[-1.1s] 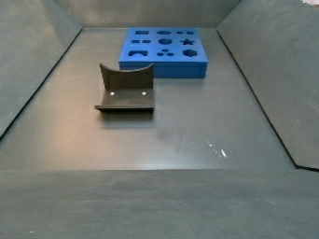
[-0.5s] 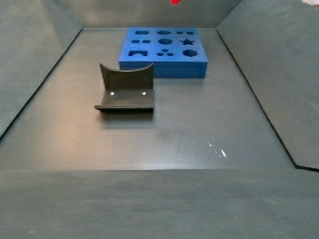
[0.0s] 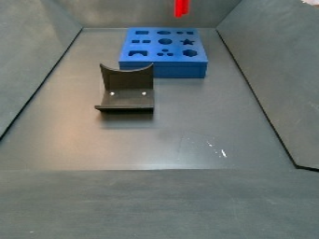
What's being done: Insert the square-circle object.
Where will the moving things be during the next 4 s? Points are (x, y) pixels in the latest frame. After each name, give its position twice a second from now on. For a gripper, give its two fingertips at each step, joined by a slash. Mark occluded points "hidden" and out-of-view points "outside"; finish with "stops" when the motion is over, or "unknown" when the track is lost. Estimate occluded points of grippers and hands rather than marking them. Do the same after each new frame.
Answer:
red square-circle peg: (182, 0) (184, 2) (186, 5) (189, 8) (192, 11) (188, 17) (191, 24) (190, 28) (190, 30)
robot gripper: outside outside (189, 2)/(188, 0) (191, 4)/(190, 2) (193, 8)/(192, 6) (189, 13)/(188, 11) (192, 21)/(191, 18) (191, 25)/(190, 22) (190, 27)/(190, 24)

